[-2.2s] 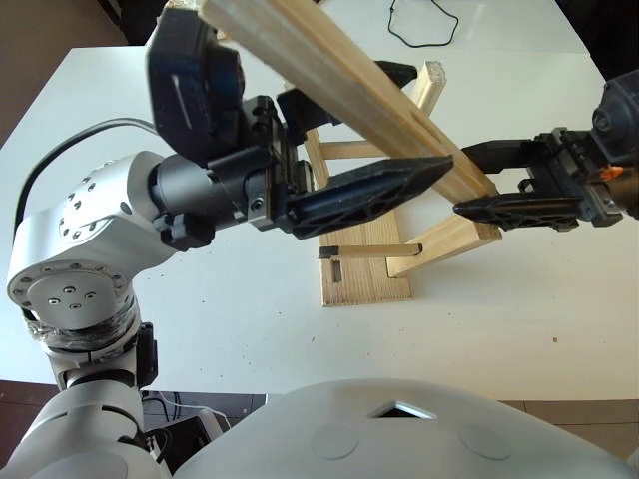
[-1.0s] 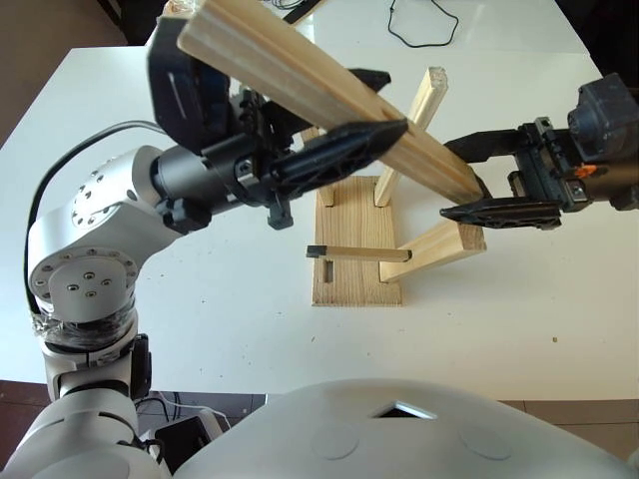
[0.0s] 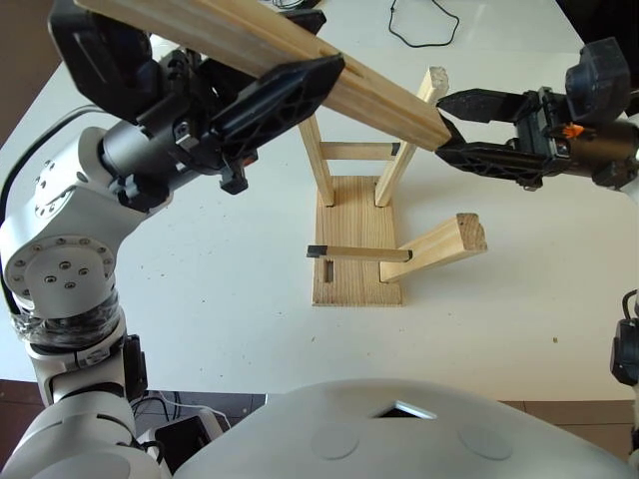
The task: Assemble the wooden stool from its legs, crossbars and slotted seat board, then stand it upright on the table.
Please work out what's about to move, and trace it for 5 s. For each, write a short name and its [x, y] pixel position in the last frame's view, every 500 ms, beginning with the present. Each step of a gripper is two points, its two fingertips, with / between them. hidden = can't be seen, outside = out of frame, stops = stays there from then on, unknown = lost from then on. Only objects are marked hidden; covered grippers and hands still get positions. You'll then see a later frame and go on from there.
wooden stool leg: [275, 55] [235, 38] [205, 185] [248, 240] [262, 246] [277, 246] [298, 242] [324, 233] [331, 230] [331, 225] [334, 219]
slotted wooden seat board: [356, 239] [356, 239] [356, 239] [356, 239] [356, 239] [354, 238] [358, 235] [372, 228] [376, 226] [375, 224] [374, 219]
wooden stool leg: [435, 247] [435, 247] [435, 247] [435, 247] [435, 247] [433, 242] [441, 233] [461, 220] [465, 214] [465, 208] [464, 202]
wooden stool leg: [310, 135] [310, 135] [310, 135] [310, 135] [308, 135] [302, 135] [304, 134] [317, 129] [321, 128] [320, 127] [319, 123]
wooden stool leg: [411, 136] [411, 136] [411, 136] [411, 136] [410, 135] [403, 133] [402, 128] [412, 120] [417, 117] [414, 116] [412, 111]
wooden crossbar with black tape: [359, 253] [359, 253] [359, 253] [359, 253] [359, 253] [358, 251] [368, 244] [391, 234] [396, 231] [395, 228] [395, 222]
wooden crossbar with black tape: [359, 151] [359, 151] [359, 151] [359, 151] [358, 150] [351, 149] [352, 146] [364, 139] [368, 137] [367, 135] [365, 130]
left gripper: [344, 61]/[326, 16] [291, 39]/[268, 0] [252, 206]/[241, 169] [279, 255]/[272, 222] [293, 264]/[288, 230] [306, 266]/[303, 233] [325, 263]/[322, 230] [350, 253]/[344, 222] [357, 251]/[351, 220] [357, 246]/[351, 216] [359, 240]/[352, 210]
right gripper: [434, 151]/[436, 102] [465, 115]/[470, 69] [480, 129]/[493, 90] [475, 138]/[485, 98] [465, 148]/[474, 109] [453, 160]/[462, 119] [428, 148]/[441, 101] [385, 132]/[406, 77] [356, 209]/[375, 167] [355, 209]/[376, 173] [388, 163]/[414, 132]

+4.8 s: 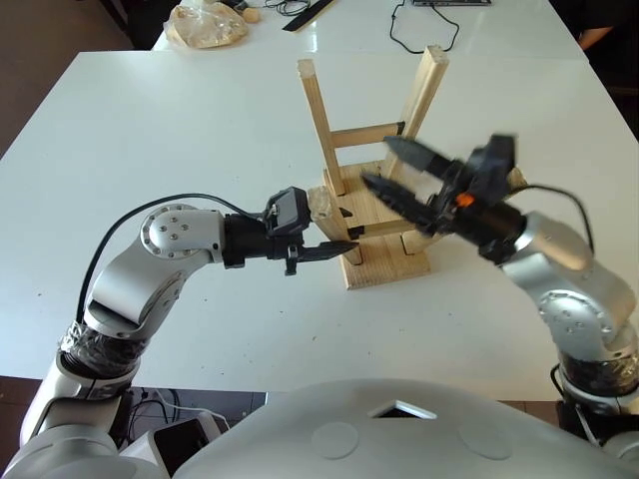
wooden stool leg: [333, 223] [334, 213] [333, 201] [322, 188] [318, 185] [322, 182] [327, 179] [327, 178] [325, 177] [320, 178] [328, 194]
slotted wooden seat board: [375, 223] [372, 214] [367, 203] [355, 194] [353, 193] [355, 190] [357, 187] [357, 186] [355, 185] [351, 185] [344, 195]
wooden stool leg: [465, 208] [461, 193] [453, 175] [434, 161] [428, 161] [431, 157] [432, 153] [432, 151] [428, 149] [423, 148] [423, 151]
wooden stool leg: [321, 126] [316, 118] [308, 110] [293, 101] [291, 98] [293, 95] [295, 95] [295, 94] [290, 93] [284, 94] [270, 113]
wooden stool leg: [414, 115] [408, 105] [396, 94] [379, 85] [377, 84] [379, 81] [379, 79] [378, 77] [373, 76] [368, 76] [351, 84]
wooden crossbar with black tape: [395, 227] [395, 214] [391, 199] [377, 187] [371, 185] [375, 182] [378, 178] [379, 176] [375, 175] [370, 175] [375, 182]
wooden crossbar with black tape: [367, 134] [362, 125] [353, 115] [337, 106] [334, 105] [336, 102] [338, 100] [337, 99] [332, 98] [328, 99] [314, 111]
left gripper: [358, 244]/[352, 215] [360, 233]/[352, 204] [359, 218]/[349, 192] [347, 206]/[336, 180] [342, 204]/[332, 177] [346, 200]/[336, 174] [350, 197]/[340, 171] [351, 195]/[341, 169] [348, 194]/[338, 169] [343, 195]/[333, 169] [352, 222]/[338, 193]
right gripper: [360, 175]/[383, 139] [428, 147]/[461, 122] [483, 128]/[523, 109] [483, 115]/[523, 100] [419, 122]/[454, 105] [412, 123]/[449, 108] [419, 120]/[456, 105] [429, 119]/[467, 105] [434, 122]/[472, 107] [419, 120]/[456, 105] [416, 134]/[450, 114]

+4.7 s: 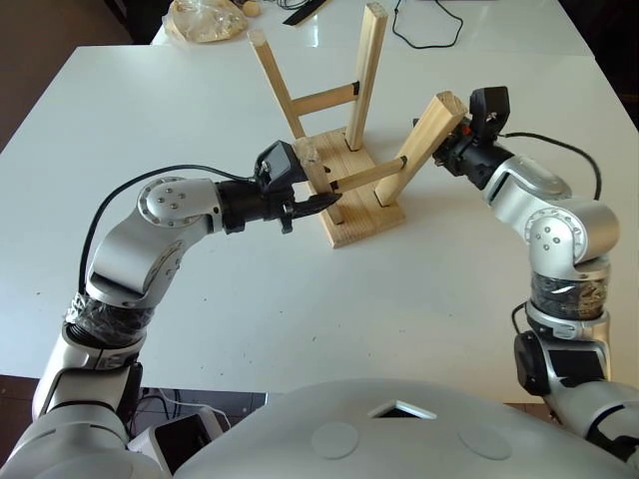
wooden stool leg: [318, 179] [335, 204] [333, 221] [326, 235] [359, 225] [371, 213] [375, 213] [393, 214] [444, 219] [456, 227] [450, 201]
slotted wooden seat board: [349, 186] [341, 201] [339, 212] [337, 222] [339, 214] [338, 209] [341, 209] [344, 213] [355, 231] [359, 238] [359, 240]
wooden stool leg: [421, 148] [425, 153] [426, 165] [426, 180] [430, 159] [428, 142] [430, 141] [426, 139] [424, 138] [426, 142] [420, 146]
wooden stool leg: [282, 95] [262, 125] [257, 136] [255, 143] [256, 149] [253, 148] [256, 149] [260, 167] [283, 219] [286, 233] [283, 204]
wooden stool leg: [366, 76] [341, 89] [338, 98] [340, 107] [329, 103] [319, 98] [320, 98] [312, 107] [297, 137] [296, 146] [299, 148]
wooden crossbar with black tape: [368, 175] [380, 187] [379, 201] [375, 216] [393, 195] [396, 179] [400, 178] [405, 177] [419, 185] [423, 192] [421, 182]
wooden crossbar with black tape: [326, 99] [306, 120] [302, 130] [302, 139] [299, 139] [294, 137] [296, 137] [294, 149] [299, 183] [300, 194] [298, 181]
left gripper: [341, 196]/[330, 170] [359, 240]/[344, 209] [349, 255]/[330, 221] [332, 262]/[310, 228] [383, 256]/[360, 222] [293, 243]/[274, 216] [239, 179]/[211, 157] [271, 208]/[249, 180] [283, 254]/[262, 225] [286, 265]/[264, 236] [281, 264]/[259, 233]
right gripper: [413, 120]/[449, 105] [418, 144]/[450, 121] [419, 217]/[436, 188] [418, 301]/[417, 268] [407, 235]/[417, 208] [407, 225]/[420, 200] [406, 249]/[417, 221] [399, 250]/[409, 223] [424, 248]/[434, 222] [432, 258]/[443, 229] [440, 262]/[451, 230]

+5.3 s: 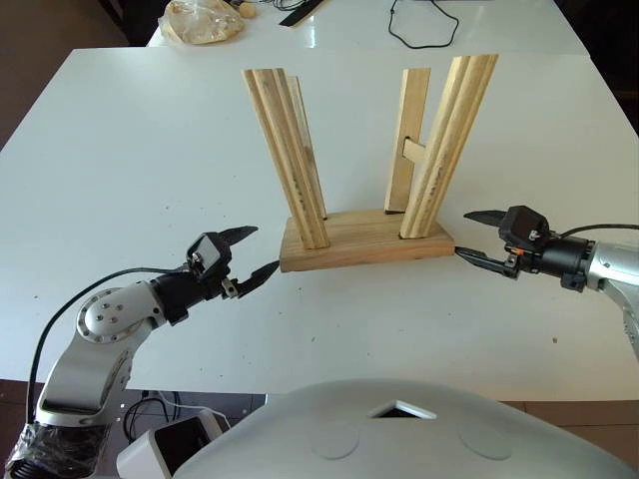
wooden stool leg: [447, 146] [430, 142] [424, 151] [421, 164] [419, 174] [419, 174] [417, 172] [408, 164] [412, 165] [421, 166] [446, 161]
slotted wooden seat board: [363, 239] [358, 240] [356, 249] [356, 259] [355, 267] [355, 267] [356, 266] [356, 261] [360, 263] [364, 263] [379, 258]
wooden stool leg: [408, 141] [401, 170] [399, 190] [398, 207] [397, 222] [397, 222] [396, 220] [388, 215] [392, 215] [398, 217] [413, 229]
wooden stool leg: [288, 158] [289, 144] [291, 151] [293, 162] [295, 172] [295, 172] [293, 172] [286, 174] [289, 173] [294, 169] [307, 155]
wooden stool leg: [304, 148] [305, 171] [306, 190] [307, 207] [308, 222] [308, 222] [306, 222] [301, 223] [304, 222] [308, 220] [314, 226]
wooden crossbar with black tape: [419, 155] [410, 167] [408, 180] [407, 192] [406, 203] [406, 203] [405, 201] [396, 195] [400, 196] [407, 196] [424, 198]
wooden crossbar with black tape: [299, 155] [303, 169] [304, 181] [304, 192] [305, 202] [305, 202] [303, 202] [297, 203] [300, 202] [303, 199] [312, 194]
left gripper: [280, 261]/[259, 228] [265, 250]/[243, 216] [265, 265]/[245, 230] [269, 286]/[251, 252] [276, 301]/[261, 267] [294, 293]/[279, 262] [296, 289]/[282, 264] [293, 289]/[285, 271] [294, 288]/[286, 270] [294, 288]/[286, 271] [292, 296]/[285, 277]
right gripper: [454, 249]/[463, 216] [453, 249]/[462, 211] [451, 262]/[458, 225] [447, 278]/[454, 242] [440, 293]/[447, 258] [421, 299]/[429, 265] [417, 296]/[425, 263] [415, 291]/[421, 259] [414, 281]/[419, 264] [419, 285]/[424, 267] [442, 300]/[448, 282]

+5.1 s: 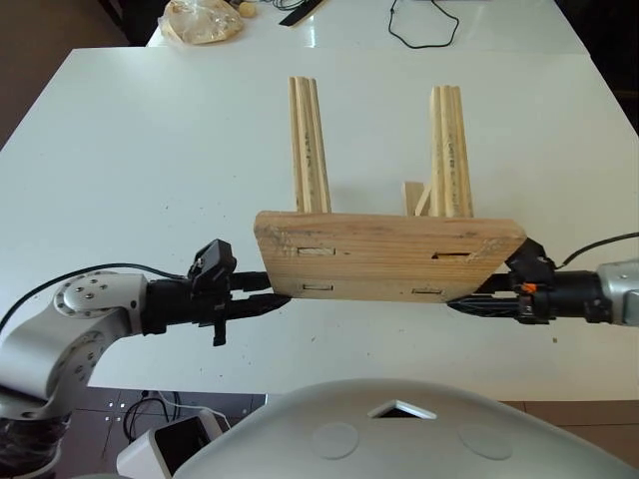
wooden stool leg: [451, 160] [466, 161] [446, 175] [426, 190] [405, 205] [378, 176] [371, 155] [371, 137] [375, 132] [389, 115] [389, 115]
slotted wooden seat board: [382, 257] [400, 223] [383, 223] [366, 224] [349, 225] [333, 199] [329, 177] [334, 159] [335, 146] [339, 97] [339, 97]
wooden stool leg: [416, 232] [438, 265] [434, 278] [429, 290] [424, 302] [411, 265] [409, 236] [414, 213] [410, 207] [393, 187] [393, 187]
wooden stool leg: [310, 152] [315, 152] [305, 170] [295, 188] [286, 207] [270, 193] [269, 178] [277, 168] [280, 157] [295, 114] [295, 114]
wooden stool leg: [316, 228] [313, 256] [302, 272] [290, 288] [279, 303] [274, 291] [281, 272] [297, 259] [293, 242] [278, 174] [278, 174]
wooden crossbar with black tape: [427, 199] [449, 216] [438, 228] [426, 239] [414, 251] [394, 220] [389, 195] [391, 175] [391, 169] [391, 149] [391, 149]
wooden crossbar with black tape: [313, 194] hidden hidden hidden hidden hidden hidden hidden hidden [287, 143] [287, 143]
left gripper: [292, 297]/[285, 278] [272, 300]/[268, 280] [278, 309]/[276, 291] [285, 317]/[284, 302] [292, 325]/[293, 312] [282, 314]/[282, 298] [266, 294]/[265, 281] [280, 290]/[277, 276] [317, 334]/[314, 316] [299, 238]/[291, 229] [253, 230]/[242, 224]
right gripper: [446, 303]/[452, 284] [498, 313]/[504, 291] [490, 309]/[497, 289] [482, 305]/[490, 287] [474, 300]/[482, 285] [451, 246]/[459, 235] [428, 224]/[436, 216] [428, 242]/[436, 227] [423, 279]/[432, 251] [417, 228]/[438, 209] [451, 201]/[484, 191]

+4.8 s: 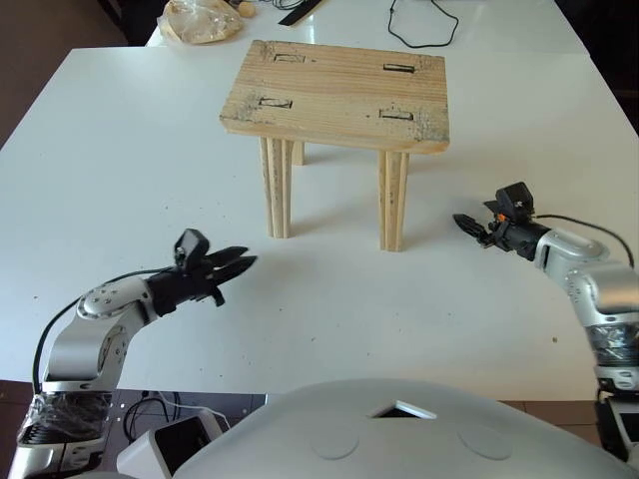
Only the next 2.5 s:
left gripper: [258, 256]/[249, 249] [246, 190]/[233, 187] [253, 176]/[231, 175] [253, 168]/[227, 168] stops
right gripper: [453, 215]/[483, 203] [448, 180]/[484, 175] [442, 167]/[478, 161] [439, 160]/[475, 155] [437, 158]/[472, 153] [436, 155]/[469, 151]

